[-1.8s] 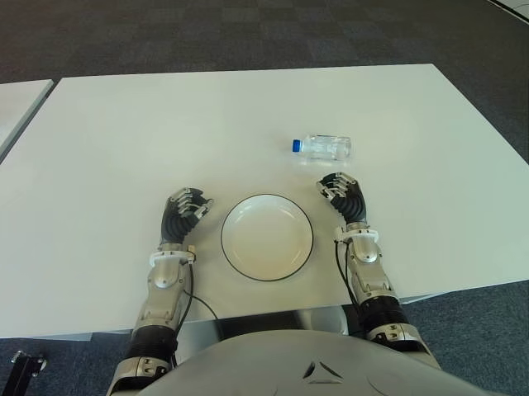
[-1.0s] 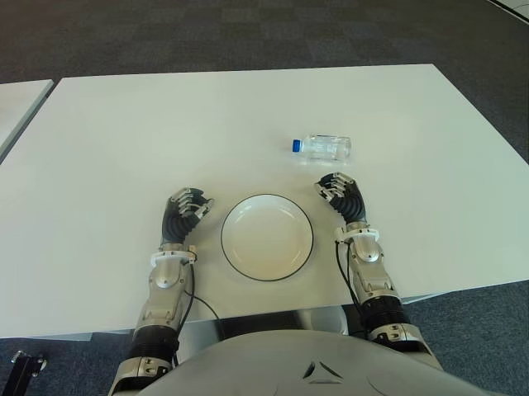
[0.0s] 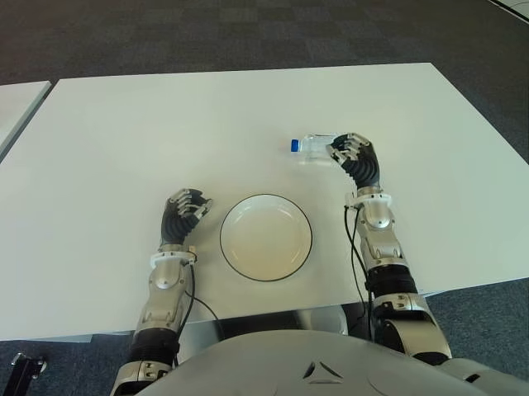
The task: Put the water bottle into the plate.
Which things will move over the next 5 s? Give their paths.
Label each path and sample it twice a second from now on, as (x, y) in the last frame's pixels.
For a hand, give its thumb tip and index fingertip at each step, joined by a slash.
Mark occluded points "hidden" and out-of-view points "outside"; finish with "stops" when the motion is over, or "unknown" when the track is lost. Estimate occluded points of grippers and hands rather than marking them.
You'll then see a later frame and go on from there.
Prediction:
clear water bottle with blue cap: (323, 148) (323, 148) (323, 148) (323, 148) (323, 150) (320, 156) (321, 157) (322, 157) (328, 154) (351, 138) (357, 133)
right robot hand: (327, 146)/(337, 138) (318, 136)/(327, 118) (304, 132)/(324, 98) (308, 148)/(324, 119) (311, 163)/(325, 137) (310, 174)/(327, 144) (312, 174)/(330, 146) (314, 175)/(333, 147) (319, 169)/(336, 148) (338, 141)/(342, 147) (346, 127)/(336, 145)

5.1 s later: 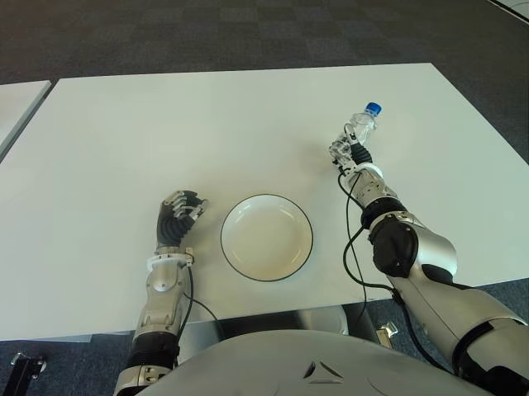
clear water bottle with blue cap: (356, 133) (344, 130) (339, 112) (320, 125) (293, 148) (272, 186) (263, 207) (262, 215) (262, 222) (264, 231) (267, 245)
right robot hand: (346, 125)/(333, 144) (334, 126)/(321, 144) (319, 125)/(331, 117) (299, 150)/(321, 118) (278, 179)/(298, 128) (274, 211)/(275, 167) (272, 231)/(269, 186) (273, 238)/(269, 194) (275, 245)/(269, 200) (276, 250)/(263, 203) (266, 248)/(251, 201)

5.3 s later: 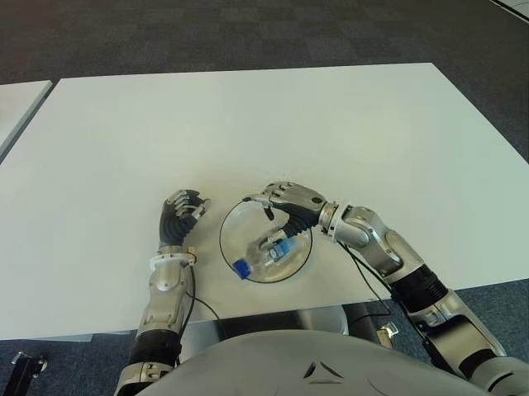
right robot hand: (260, 247)/(244, 200) (260, 236)/(244, 184) (264, 226)/(248, 165) (305, 200)/(316, 131) (347, 174)/(384, 97) (356, 154)/(393, 114) (342, 161)/(375, 126) (329, 169)/(358, 139) (333, 167)/(354, 142) (333, 170)/(350, 150) (329, 179)/(345, 163)

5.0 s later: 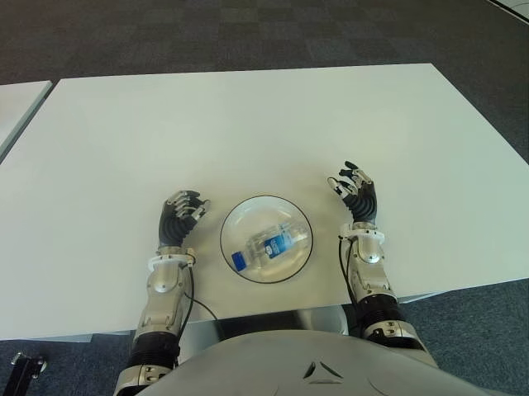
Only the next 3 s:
right robot hand: (329, 179)/(345, 163) (331, 177)/(345, 163) (329, 176)/(342, 163) (326, 176)/(337, 163) (318, 179)/(325, 165) (316, 183)/(320, 171) (314, 185)/(317, 174)

